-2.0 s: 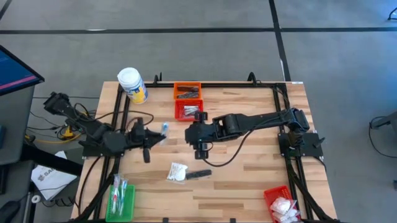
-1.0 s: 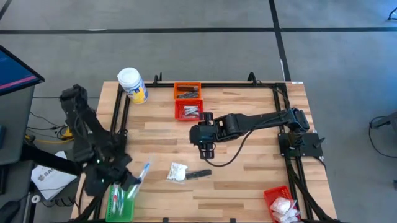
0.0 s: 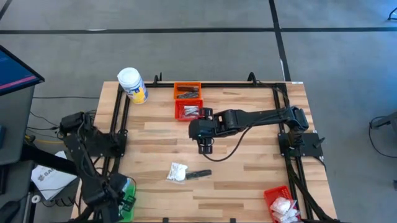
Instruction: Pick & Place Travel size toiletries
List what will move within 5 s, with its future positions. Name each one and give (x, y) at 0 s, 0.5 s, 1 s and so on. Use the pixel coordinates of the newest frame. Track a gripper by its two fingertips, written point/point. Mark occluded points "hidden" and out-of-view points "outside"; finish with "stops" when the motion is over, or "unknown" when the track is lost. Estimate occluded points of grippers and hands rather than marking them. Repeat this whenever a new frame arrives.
robot's left gripper: (116, 197)/(117, 197) (117, 199)/(119, 200) (114, 197)/(121, 201) (121, 202)/(122, 202) (115, 212)/(115, 212) (117, 211)/(117, 211) (119, 211)/(119, 211) (130, 203)/(130, 203) (144, 194)/(144, 194) (158, 178)/(158, 178) (174, 167)/(174, 167)
robot's right gripper: (196, 135)/(197, 127) (196, 135)/(197, 127) (196, 135)/(196, 126) (196, 135)/(196, 126) (196, 135)/(196, 126) (196, 135)/(196, 126) (196, 135)/(196, 127) (198, 138)/(198, 130) (214, 153)/(213, 145) (223, 147)/(222, 139) (231, 140)/(230, 131)

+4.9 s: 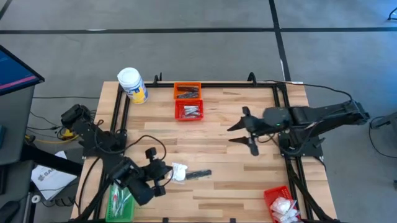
white cotton pad and swab packet: (177, 172) (178, 173) (179, 173) (181, 170) (182, 165) (182, 163) (182, 160) (184, 155) (184, 154) (183, 157) (185, 154)
robot's left gripper: (172, 168)/(172, 168) (173, 169)/(173, 174) (176, 179)/(174, 188) (178, 174)/(177, 183) (179, 170)/(178, 173) (179, 170)/(179, 170) (176, 172)/(175, 179) (179, 160)/(177, 170) (180, 153)/(180, 153) (178, 159)/(178, 159) (178, 153)/(178, 153)
robot's right gripper: (228, 140)/(227, 131) (233, 139)/(232, 130) (233, 138)/(232, 129) (233, 138)/(232, 130) (233, 138)/(232, 130) (233, 139)/(232, 129) (232, 139)/(231, 130) (228, 141)/(227, 132) (228, 139)/(227, 130) (221, 140)/(220, 131) (205, 145)/(204, 136)

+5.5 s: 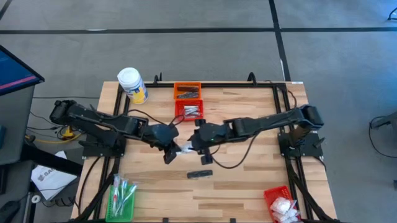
white cotton pad and swab packet: (187, 148) (187, 147) (187, 150) (189, 150) (191, 151) (192, 151) (191, 152) (195, 154) (210, 160) (231, 170) (253, 181)
robot's left gripper: (181, 149)/(181, 149) (182, 149)/(182, 149) (182, 151)/(182, 151) (179, 155)/(179, 155) (184, 154)/(184, 154) (189, 150)/(189, 150) (188, 151)/(188, 151) (183, 151)/(183, 157) (177, 149)/(176, 159) (194, 163)/(193, 173) (199, 170)/(198, 180)
robot's right gripper: (189, 149)/(188, 142) (190, 147)/(189, 142) (192, 145)/(192, 144) (195, 146)/(195, 141) (189, 151)/(188, 139) (191, 151)/(191, 139) (195, 147)/(194, 144) (195, 146)/(195, 146) (216, 156)/(216, 156) (250, 171)/(250, 171) (272, 187)/(272, 187)

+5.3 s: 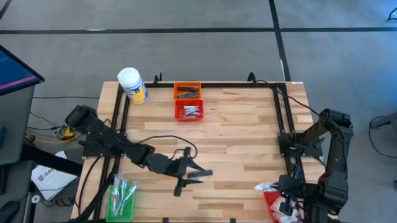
white cotton pad and swab packet: (265, 187) (252, 174) (240, 167) (219, 164) (206, 159) (198, 153) (193, 149) (191, 147) (187, 146) (186, 149) (187, 154)
robot's left gripper: (205, 170)/(203, 181) (221, 162)/(220, 172) (222, 162)/(220, 172) (208, 164)/(205, 174) (190, 145)/(190, 156) (188, 148)/(187, 159) (189, 145)/(188, 156) (189, 145)/(188, 156) (190, 140)/(189, 150) (189, 149)/(189, 152) (188, 157)/(188, 158)
robot's right gripper: (272, 186)/(272, 186) (258, 174)/(258, 174) (246, 168)/(246, 168) (222, 165)/(222, 165) (211, 161)/(211, 161) (206, 151)/(206, 151) (199, 148)/(199, 148) (197, 144)/(197, 144) (192, 145)/(192, 145) (192, 147)/(192, 147) (197, 161)/(199, 150)

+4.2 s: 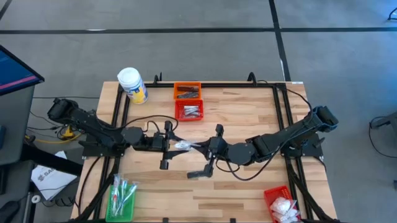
white cotton pad and swab packet: (185, 146) (187, 151) (188, 156) (196, 162) (198, 164) (198, 165) (202, 164) (214, 167) hidden (275, 199) hidden
robot's left gripper: (190, 143)/(189, 151) (189, 151)/(189, 153) (188, 157)/(188, 158) (197, 164)/(197, 166) (199, 165)/(199, 167) (199, 166)/(198, 167) (199, 165)/(198, 167) (195, 155)/(192, 168) (191, 151)/(188, 165) stops
robot's right gripper: (192, 145)/(192, 145) (192, 151)/(192, 149) (198, 165)/(200, 151) (202, 166)/(203, 155) (203, 171)/(205, 161) (199, 170)/(201, 160) (201, 164)/(201, 163) (221, 167)/(221, 167) (262, 190)/(262, 190) (280, 199)/(280, 199) (281, 202)/(281, 202)

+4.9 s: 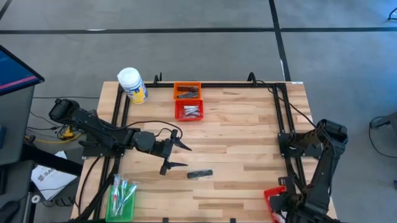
robot's left gripper: (192, 151)/(188, 165) (192, 151)/(188, 165) (192, 151)/(188, 165) (192, 151)/(188, 165) (192, 151)/(188, 165) (192, 151)/(188, 165) (191, 151)/(188, 165) (191, 151)/(188, 165) (191, 151)/(188, 165) (191, 153)/(187, 166) (185, 163)/(184, 169)
robot's right gripper: (281, 201)/(281, 201) (280, 198)/(280, 198) (281, 196)/(280, 193) (281, 196)/(281, 190) (276, 197)/(279, 186) (276, 200)/(280, 189) (278, 198)/(278, 197) (287, 200)/(287, 200) (286, 192)/(286, 192) (262, 181)/(262, 181) (223, 168)/(223, 168)

